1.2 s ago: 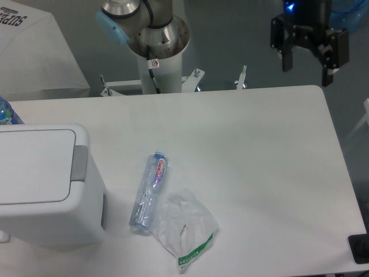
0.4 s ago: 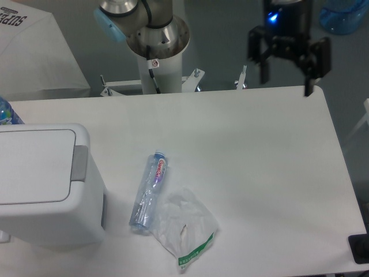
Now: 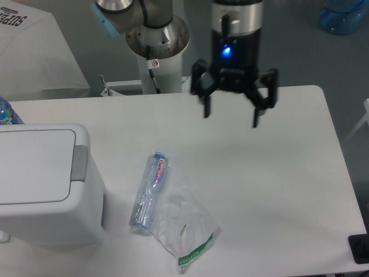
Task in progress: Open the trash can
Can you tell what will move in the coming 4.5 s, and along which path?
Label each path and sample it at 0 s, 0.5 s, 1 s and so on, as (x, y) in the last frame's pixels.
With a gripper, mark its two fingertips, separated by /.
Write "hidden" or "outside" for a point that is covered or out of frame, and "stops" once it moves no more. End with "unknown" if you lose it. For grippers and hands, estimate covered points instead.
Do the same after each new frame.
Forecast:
white trash can lid: (35, 166) (35, 166) (35, 166) (35, 166) (35, 166) (35, 166) (35, 166) (25, 149) (3, 109) hidden
gripper: (252, 126)/(205, 119) (192, 156)/(146, 150) (158, 171)/(110, 162) (135, 178)/(88, 167) (129, 179)/(83, 169) (127, 182)/(81, 172) (125, 183)/(80, 172) (125, 183)/(80, 172) (125, 184)/(80, 173) (125, 181)/(78, 170)

